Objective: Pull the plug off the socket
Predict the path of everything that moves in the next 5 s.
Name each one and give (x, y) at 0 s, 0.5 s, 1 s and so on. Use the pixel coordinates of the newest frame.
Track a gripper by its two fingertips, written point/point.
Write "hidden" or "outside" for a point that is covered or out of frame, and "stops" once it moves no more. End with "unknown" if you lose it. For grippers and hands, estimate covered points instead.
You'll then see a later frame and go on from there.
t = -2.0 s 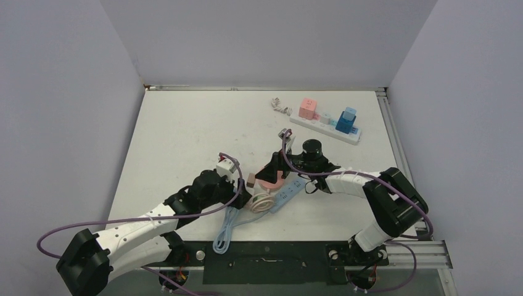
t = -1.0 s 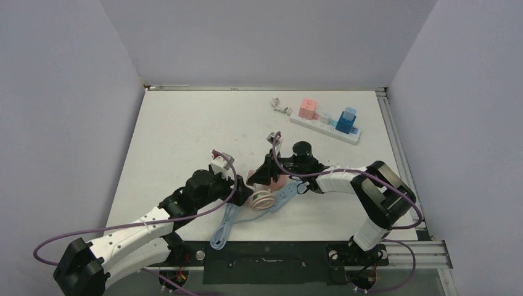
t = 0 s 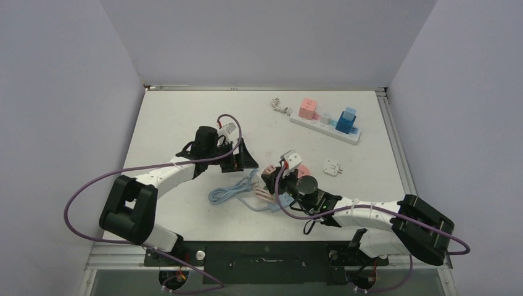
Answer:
small pink plug adapter: (270, 171) (270, 170) (271, 170) (271, 170) (274, 168) (275, 167) (275, 167) (276, 167) (276, 167) stops
robot's left gripper: (244, 168)/(258, 165) (248, 174)/(260, 171) (251, 175)/(261, 173) (255, 174)/(263, 173) (257, 172)/(265, 171) (257, 175)/(263, 175) (261, 175)/(272, 180) (260, 173)/(272, 185) (263, 168)/(274, 181) stops

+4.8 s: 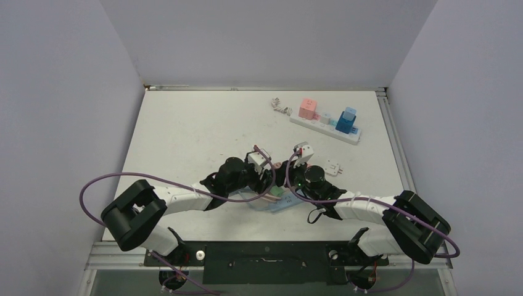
small pink plug adapter: (279, 166) (282, 164) (284, 163) (309, 153) (329, 174) (335, 183) (337, 183) hidden hidden hidden hidden
green plug adapter: (276, 191) (278, 191) (278, 191) (274, 188) (270, 183) (267, 180) (265, 178) (264, 174) (261, 171) stops
white cube socket: (265, 184) (266, 183) (266, 183) (264, 180) (260, 176) (258, 174) (257, 171) (255, 167) (254, 164) stops
robot's left gripper: (265, 170)/(274, 179) (266, 170)/(275, 179) (266, 170)/(274, 179) (261, 170)/(271, 177) (254, 167)/(264, 172) (251, 164)/(262, 170) (248, 162)/(259, 168) (244, 158)/(255, 163) (243, 156)/(254, 161) stops
robot's right gripper: (270, 170)/(279, 167) (275, 167)/(283, 165) (279, 164)/(287, 163) (301, 154)/(310, 154) (331, 171)/(341, 175) (329, 179)/(343, 185) (323, 168)/(345, 176) (278, 158)/(296, 155) (259, 171)/(275, 167) (255, 174)/(270, 169) (255, 172)/(263, 168)

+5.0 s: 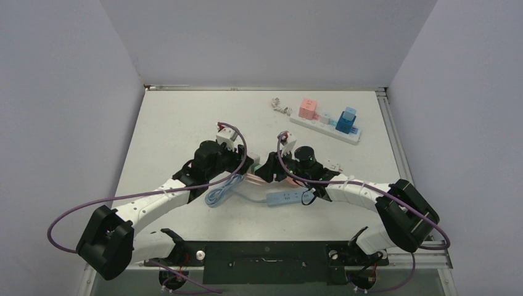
green plug adapter: (259, 168) (259, 170) (259, 177) (262, 178) (263, 177) stops
white cube socket: (253, 160) (252, 162) (248, 171) (249, 172) (251, 172) (255, 170) stops
robot's left gripper: (241, 155)/(252, 159) (240, 155)/(251, 159) (252, 152)/(253, 152) (244, 144)/(263, 152) (245, 159)/(264, 164) (245, 165)/(263, 169) (248, 167)/(263, 170) stops
robot's right gripper: (255, 172)/(263, 168) (254, 172)/(261, 167) (255, 183)/(260, 178) (259, 182)/(265, 178) (261, 181)/(267, 176) stops

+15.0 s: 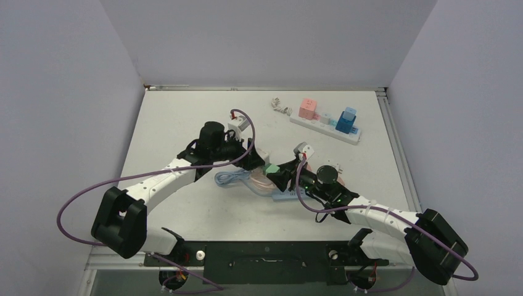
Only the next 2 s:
green plug adapter: (273, 170) (287, 160) (310, 160) hidden hidden
white cube socket: (261, 159) (248, 155) stops
round pink power strip: (301, 173) (292, 169) stops
light blue power strip: (295, 194) (285, 190) stops
robot's left gripper: (251, 155)/(264, 162) (238, 153)/(252, 157) stops
robot's right gripper: (269, 173)/(276, 166) (277, 165)/(287, 160) (308, 160)/(319, 160) (316, 170)/(326, 172) (316, 169)/(329, 172)

